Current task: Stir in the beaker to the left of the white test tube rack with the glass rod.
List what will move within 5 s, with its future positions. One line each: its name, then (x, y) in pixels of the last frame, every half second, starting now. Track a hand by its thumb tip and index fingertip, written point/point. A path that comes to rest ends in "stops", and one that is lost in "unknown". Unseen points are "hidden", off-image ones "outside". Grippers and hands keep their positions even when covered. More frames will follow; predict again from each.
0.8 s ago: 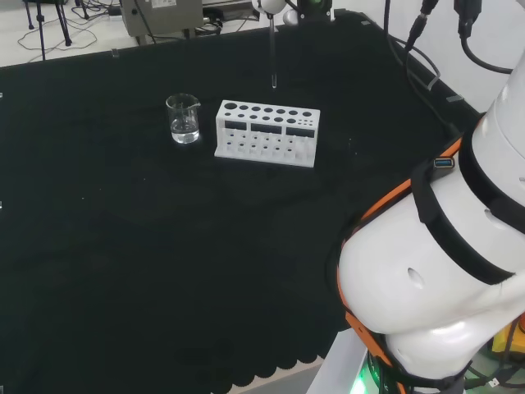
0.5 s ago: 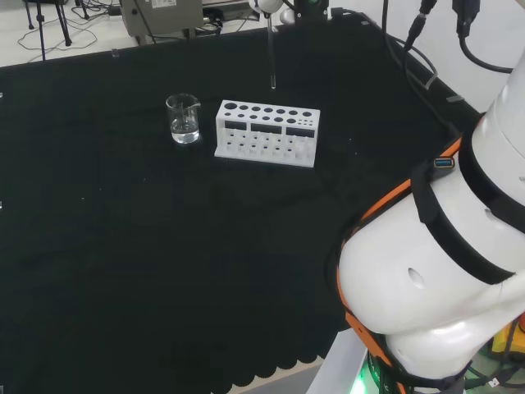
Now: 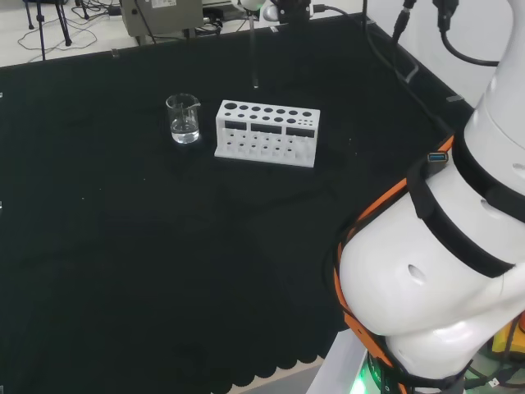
glass rod: (253, 46) (228, 45) (206, 45) (189, 46) (180, 52) (181, 61) (185, 73) (190, 80) (186, 85) (182, 85) (184, 81)
robot hand: (250, 5)/(240, 4) (226, 6)/(217, 5) (205, 5)/(195, 4) (188, 7)/(178, 7) (181, 11)/(170, 12) (183, 20)/(172, 22) (186, 33)/(176, 36) (192, 41)/(183, 44) (187, 46)/(178, 50) (183, 47)/(173, 50) (184, 43)/(175, 46)

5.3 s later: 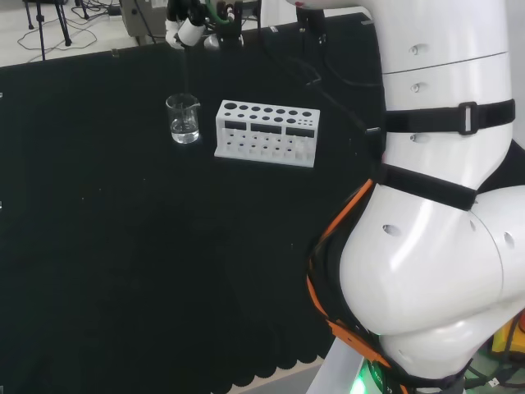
glass rod: (185, 79) (188, 85) (170, 87) (179, 86) (189, 85) (187, 84) (183, 83) (178, 82) (174, 83) (169, 84) (166, 85)
robot hand: (185, 40)/(176, 43) (187, 46)/(178, 50) (167, 48)/(157, 52) (178, 47)/(168, 51) (189, 46)/(179, 49) (186, 45)/(176, 49) (180, 45)/(170, 48) (174, 44)/(165, 48) (169, 45)/(159, 48) (163, 46)/(153, 49) (158, 46)/(148, 49)

